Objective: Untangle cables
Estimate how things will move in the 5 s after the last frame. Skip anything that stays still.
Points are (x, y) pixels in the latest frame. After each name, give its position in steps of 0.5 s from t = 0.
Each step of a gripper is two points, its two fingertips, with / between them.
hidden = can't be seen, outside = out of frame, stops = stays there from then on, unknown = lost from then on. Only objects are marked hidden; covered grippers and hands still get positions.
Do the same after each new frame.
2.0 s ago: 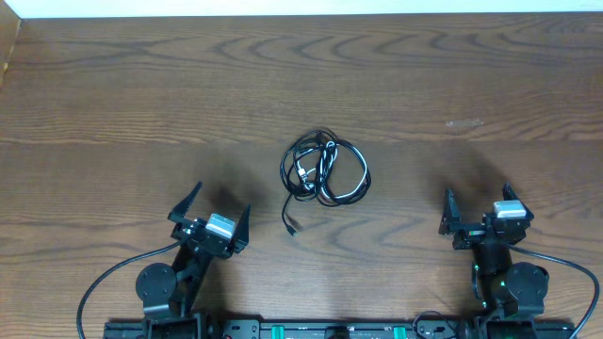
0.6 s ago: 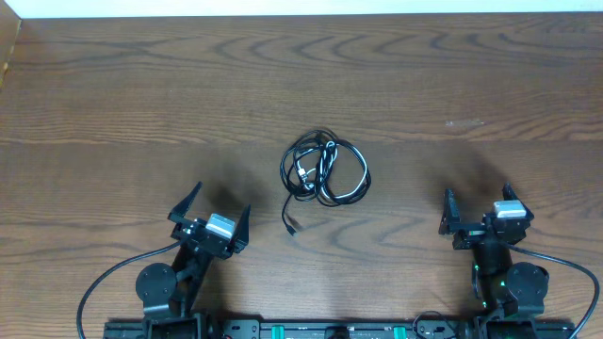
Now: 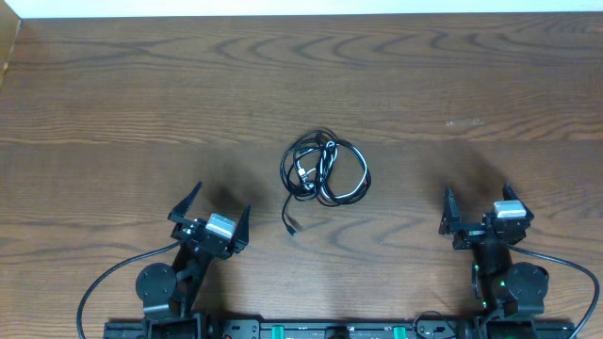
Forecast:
robot's left gripper: (203, 185)/(247, 206) (203, 185)/(247, 206) (202, 186)/(247, 204) (202, 195)/(245, 204) (201, 186)/(244, 187) (232, 178)/(275, 186) (274, 165)/(316, 176) (278, 159)/(321, 170) (279, 167)/(323, 168) (291, 164)/(330, 165) (293, 171)/(330, 169)

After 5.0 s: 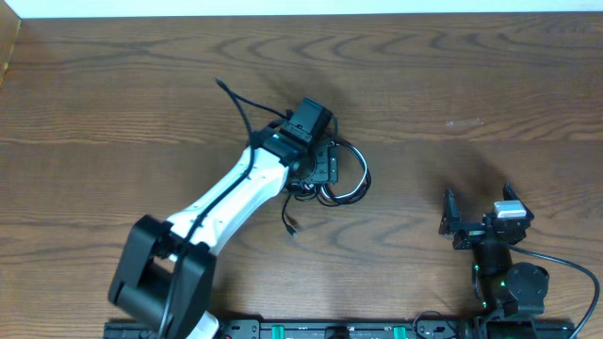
black cable: (322, 173) (322, 173) (318, 174) (321, 158) (324, 142) (325, 141) (323, 161) (327, 168) (341, 192) (346, 196) (346, 190)
white cable: (334, 171) (334, 171) (329, 172) (331, 156) (333, 139) (334, 140) (334, 167) (337, 177) (350, 204) (355, 209) (354, 203)
robot's left gripper: (293, 171)/(330, 169) (302, 171)/(329, 171) (313, 173)/(323, 173) (317, 172)/(320, 172) (321, 146)/(323, 146) (311, 147)/(314, 148) (311, 168)/(314, 170) (310, 162)/(312, 163) (330, 200)/(332, 203) (333, 201)/(334, 203) (329, 195)/(330, 198)
robot's right gripper: (448, 190)/(501, 186) (448, 190)/(501, 186) (448, 190)/(501, 186) (448, 190)/(501, 186) (448, 190)/(501, 186) (448, 190)/(501, 186) (448, 190)/(501, 186) (448, 190)/(501, 186) (450, 184)/(502, 179) (453, 171)/(504, 170) (406, 146)/(442, 132)

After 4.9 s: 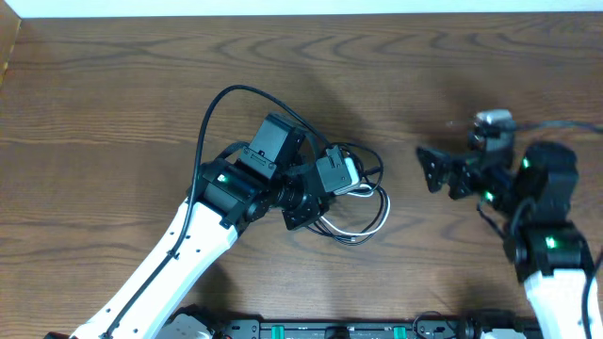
black cable: (346, 193) (346, 179) (346, 164) (344, 165) (338, 188) (328, 185) (336, 197) (345, 206) (344, 204) (353, 183) (366, 156)
white cable: (354, 206) (355, 191) (356, 175) (355, 174) (349, 195) (339, 192) (348, 204) (360, 213) (359, 211) (366, 190) (376, 166)
robot's left gripper: (331, 197)/(332, 199) (322, 178)/(323, 181) (330, 166)/(332, 169) (334, 161)/(336, 163) (329, 195)/(331, 197) (318, 189)/(320, 191) (330, 200)/(332, 202) (343, 209)/(345, 211) (345, 201)/(350, 210) (335, 180)/(358, 216) (323, 147)/(357, 182)
robot's right gripper: (415, 147)/(457, 135) (394, 141)/(413, 126) (393, 144)/(408, 133) (383, 175)/(396, 149) (361, 190)/(375, 155) (373, 187)/(389, 155) (367, 186)/(379, 151) (353, 193)/(357, 168) (355, 179)/(356, 178) (362, 166)/(363, 165) (394, 134)/(395, 133)

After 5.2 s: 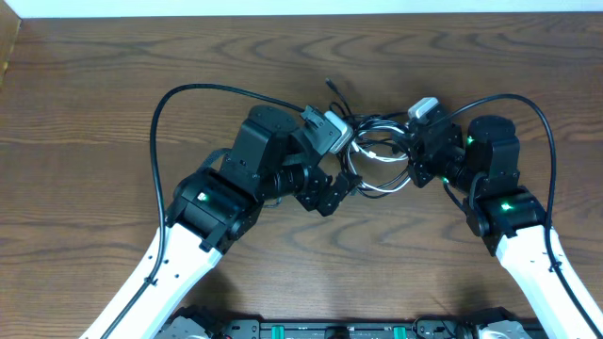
robot's left gripper: (324, 145)/(359, 179) (340, 133)/(376, 158) (355, 132)/(369, 142) (359, 134)/(361, 135) (357, 131)/(364, 136) (355, 126)/(372, 137) (363, 130)/(364, 131) (366, 155)/(368, 156) (362, 185)/(363, 187) (338, 151)/(360, 171) (331, 132)/(355, 151)
robot's right gripper: (395, 133)/(396, 132) (394, 131)/(395, 131) (392, 132)/(393, 132) (385, 137)/(386, 136) (385, 137)/(386, 137) (382, 139)/(383, 138) (377, 144)/(378, 143) (393, 141)/(394, 141) (407, 134)/(408, 133) (385, 143)/(386, 142) (380, 148)/(381, 147)

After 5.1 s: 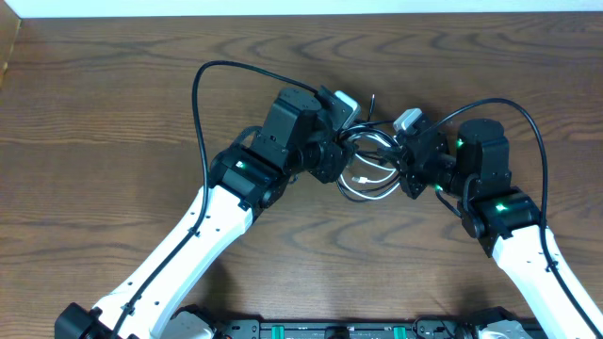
black cable: (368, 154) (366, 158) (368, 159) (379, 148) stops
white cable: (371, 167) (370, 169) (372, 171) (383, 163) stops
robot's left gripper: (331, 129)/(355, 148) (344, 138)/(348, 141) (347, 143)/(348, 145) (346, 143)/(347, 144) (347, 144)/(349, 145) (353, 150)/(354, 148) (352, 149)/(353, 148) (351, 149)/(352, 148) (351, 149)/(352, 148) (340, 145)/(341, 143) (312, 142)/(342, 144)
robot's right gripper: (381, 148)/(381, 147) (380, 148)/(381, 148) (386, 150)/(386, 149) (408, 140)/(409, 140) (400, 142)/(402, 142) stops

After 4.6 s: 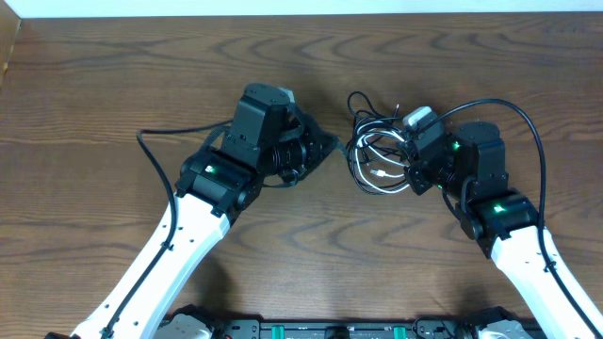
robot's left gripper: (335, 141)/(336, 140) (312, 140)/(343, 146) (320, 128)/(348, 142) (349, 136)/(369, 155) (354, 136)/(369, 150) (362, 140)/(364, 142) (361, 143)/(363, 145) (360, 145)/(362, 147) (354, 150)/(355, 152) (343, 148)/(355, 161) (328, 134)/(356, 159)
robot's right gripper: (400, 143)/(401, 142) (400, 143)/(401, 142) (400, 143)/(401, 142) (400, 143)/(401, 142) (395, 145)/(396, 144) (395, 146)/(395, 145) (394, 147)/(395, 146) (395, 147)/(396, 146) (389, 148)/(390, 147) (401, 146)/(402, 145) (398, 146)/(399, 146)

